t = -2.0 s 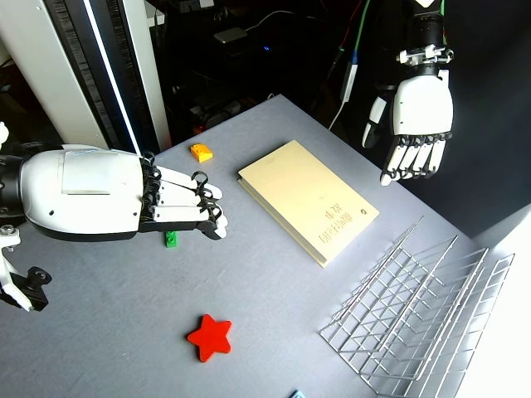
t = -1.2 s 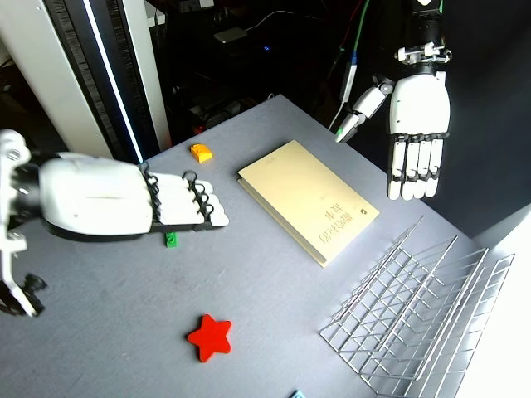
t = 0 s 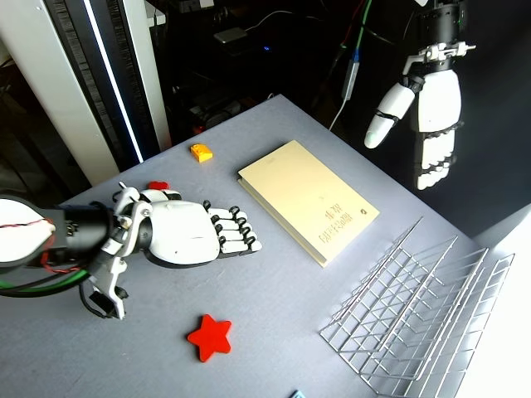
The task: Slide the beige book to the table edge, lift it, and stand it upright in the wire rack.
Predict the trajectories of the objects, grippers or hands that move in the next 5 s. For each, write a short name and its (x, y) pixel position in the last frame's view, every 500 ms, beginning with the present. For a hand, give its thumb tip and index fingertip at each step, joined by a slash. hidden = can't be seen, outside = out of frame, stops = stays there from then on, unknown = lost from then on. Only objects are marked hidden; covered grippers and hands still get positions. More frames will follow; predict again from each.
beige book: (308, 201) (308, 201) (308, 201) (312, 201) (316, 198) (322, 195) (325, 193) (331, 190) (337, 187) (343, 185) (347, 183)
left robot hand: (195, 201)/(246, 216) (212, 211)/(260, 221) (226, 206)/(270, 212) (236, 207)/(279, 211) (245, 203)/(286, 209) (251, 199)/(291, 205) (255, 196)/(293, 202) (265, 193)/(301, 198) (274, 189)/(308, 195) (283, 186)/(315, 192) (289, 183)/(320, 190)
right robot hand: (369, 146)/(421, 187) (393, 148)/(426, 180) (405, 151)/(419, 173) (401, 156)/(407, 172) (408, 160)/(407, 180) (410, 161)/(416, 183) (413, 160)/(422, 180) (415, 162)/(422, 181) (417, 165)/(423, 182) (420, 167)/(425, 184) (423, 170)/(428, 186)

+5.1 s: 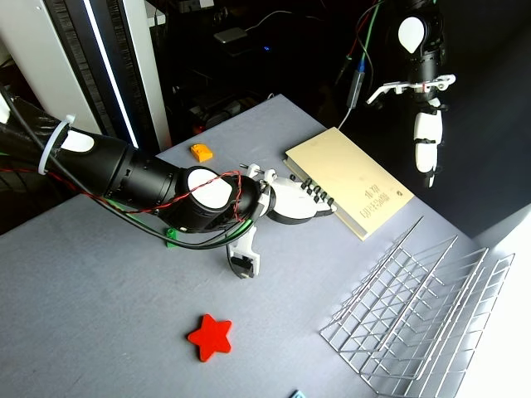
beige book: (348, 182) (351, 182) (353, 181) (355, 180) (356, 179) (357, 178) (361, 176) (362, 175) (362, 175) (363, 174) (366, 171)
left robot hand: (290, 182)/(321, 190) (295, 184)/(326, 192) (300, 185)/(332, 194) (304, 185)/(336, 194) (308, 184)/(340, 194) (312, 184)/(344, 194) (316, 179)/(347, 190) (318, 178)/(349, 190) (320, 180)/(352, 192) (324, 176)/(356, 188) (330, 168)/(361, 180)
right robot hand: (424, 171)/(429, 187) (426, 174)/(431, 190) (429, 177)/(433, 194) (430, 177)/(434, 194) (432, 177)/(436, 194) (433, 177)/(437, 194) (437, 177)/(441, 193) (428, 176)/(450, 193) (418, 173)/(459, 193) (412, 168)/(457, 189) (405, 162)/(448, 183)

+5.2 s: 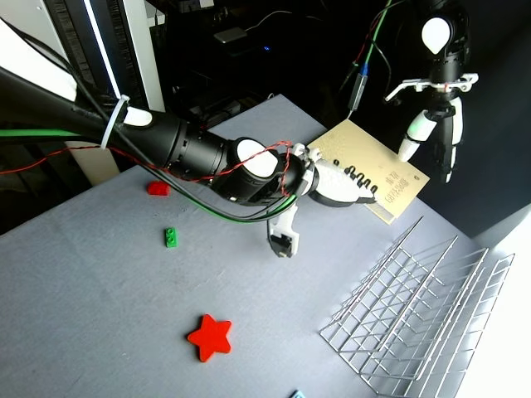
left robot hand: (332, 166)/(363, 177) (336, 162)/(367, 174) (310, 173)/(342, 185) (312, 166)/(341, 177) (320, 166)/(347, 177) (326, 167)/(354, 179) (272, 179)/(313, 194) (214, 178)/(267, 195) (158, 176)/(221, 195) (124, 174)/(187, 207) (89, 173)/(154, 219)
right robot hand: (403, 160)/(446, 182) (404, 164)/(444, 184) (405, 166)/(439, 183) (402, 168)/(433, 185) (407, 172)/(437, 189) (415, 172)/(442, 188) (416, 172)/(442, 186) (412, 173)/(434, 184) (408, 174)/(426, 183) (409, 177)/(426, 185) (411, 179)/(426, 187)

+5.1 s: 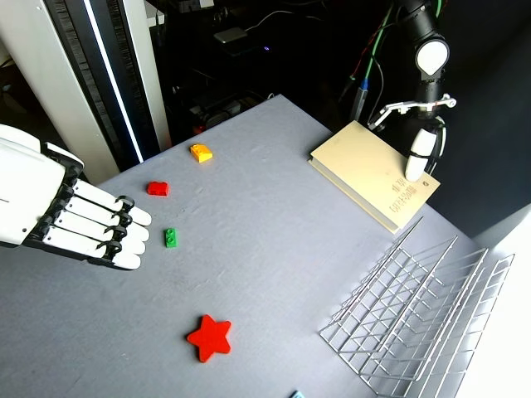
beige book: (374, 176) (389, 175) (410, 176) (428, 170) (448, 168) (473, 160) (479, 153) (492, 145) (504, 138) (507, 148) (503, 168)
left robot hand: (85, 172)/(150, 220) (81, 170)/(146, 218) (71, 163)/(134, 214) (65, 158)/(128, 208) (66, 148)/(133, 197) (86, 139)/(159, 180) (86, 141)/(158, 183) (94, 150)/(164, 197) (101, 159)/(170, 211) (104, 162)/(173, 216) (104, 162)/(173, 216)
right robot hand: (412, 179)/(426, 187) (427, 181)/(442, 189) (451, 174)/(466, 184) (473, 155)/(490, 168) (496, 142)/(514, 156) (524, 126)/(529, 143) (528, 112)/(529, 131) outside outside outside (529, 83)/(529, 112)

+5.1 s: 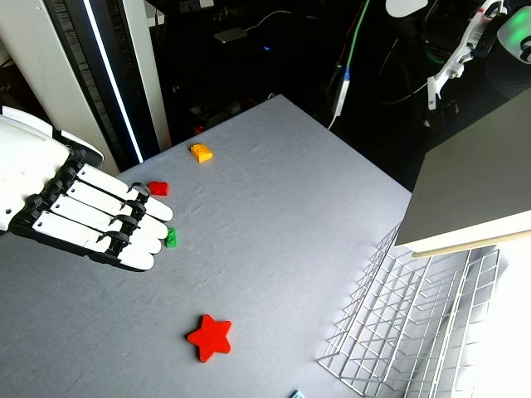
beige book: (502, 172) (488, 195) (498, 206) (499, 215) (491, 224) (484, 231) (476, 237) (469, 243) (462, 255) (456, 266) (454, 276)
left robot hand: (104, 162)/(173, 216) (104, 160)/(173, 214) (104, 159)/(174, 212) (104, 159)/(174, 211) (104, 159)/(174, 211) (104, 159)/(174, 210) (104, 158)/(175, 209) (105, 158)/(175, 208) stops
right robot hand: (529, 83)/(529, 112) (523, 115)/(529, 137) (528, 130)/(529, 150) (526, 142)/(529, 160) (518, 156)/(529, 170) (505, 166)/(529, 179) (491, 177)/(529, 188) (477, 187)/(529, 197) (468, 198)/(524, 207) (458, 208)/(517, 218) (455, 218)/(514, 227)

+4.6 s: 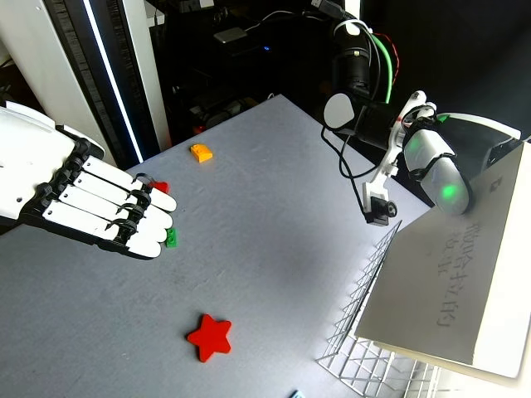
beige book: (455, 269) (453, 278) (449, 286) (432, 287) (419, 285) (421, 276) stops
left robot hand: (105, 156)/(176, 206) (106, 155)/(177, 205) (106, 155)/(178, 205) (108, 155)/(179, 204) (109, 155)/(180, 203) (109, 155)/(181, 203) (110, 153)/(182, 201) (109, 153)/(181, 200) (106, 152)/(179, 200) (107, 152)/(175, 200) (105, 159)/(153, 216)
right robot hand: (456, 211)/(515, 220) (454, 220)/(513, 229) (453, 228)/(512, 238) (450, 230)/(514, 246) (457, 218)/(519, 247) (502, 157)/(529, 218) (529, 124)/(529, 194) (529, 75)/(529, 158) outside (414, 110)/(479, 173) (353, 105)/(412, 165)

